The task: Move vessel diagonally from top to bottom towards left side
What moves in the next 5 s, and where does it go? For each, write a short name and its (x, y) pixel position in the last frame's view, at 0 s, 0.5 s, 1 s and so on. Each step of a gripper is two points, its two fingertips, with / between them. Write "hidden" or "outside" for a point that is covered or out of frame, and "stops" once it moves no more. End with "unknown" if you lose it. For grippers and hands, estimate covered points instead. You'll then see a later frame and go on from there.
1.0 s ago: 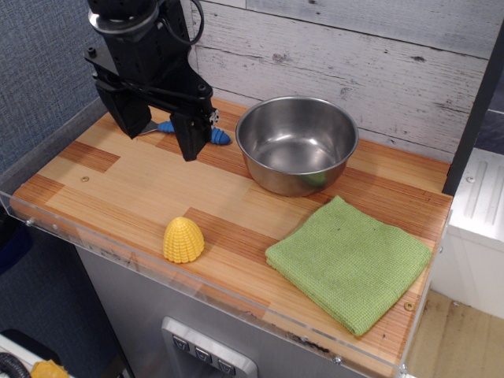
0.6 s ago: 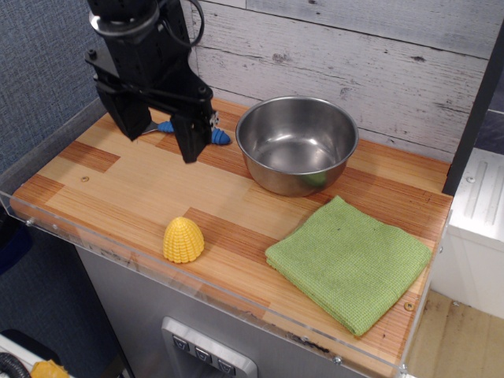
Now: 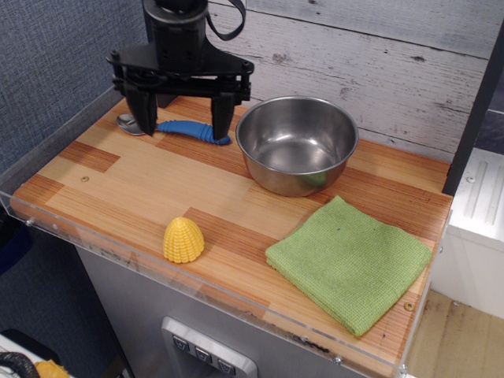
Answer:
stainless steel bowl: (297, 145) (299, 145) (302, 144) (306, 144) (306, 144) (315, 151) (308, 140) (253, 109) (145, 113) (85, 133) (94, 161)
black robot gripper: (149, 135)/(218, 139) (189, 143)/(255, 133) (235, 143)/(297, 125) (241, 161)/(288, 150) (241, 174)/(272, 167) (249, 165)/(264, 161) (244, 145)/(259, 141) (182, 122)/(198, 117) (69, 132)/(87, 126) (14, 157)/(32, 151) (29, 183)/(46, 176)

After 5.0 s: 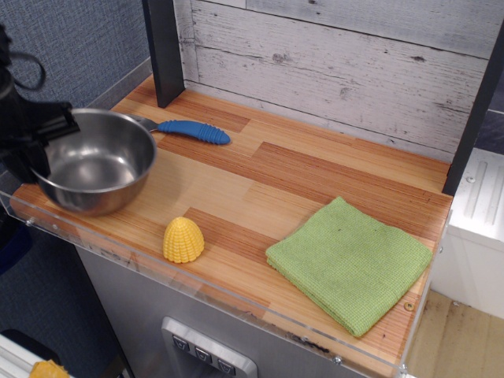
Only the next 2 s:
stainless steel bowl: (94, 161) (123, 160) (129, 160) stops
black robot gripper: (29, 183)/(46, 176) (65, 192)/(89, 182) (66, 196)/(122, 175) (37, 152)/(99, 130) (9, 109)/(76, 84)

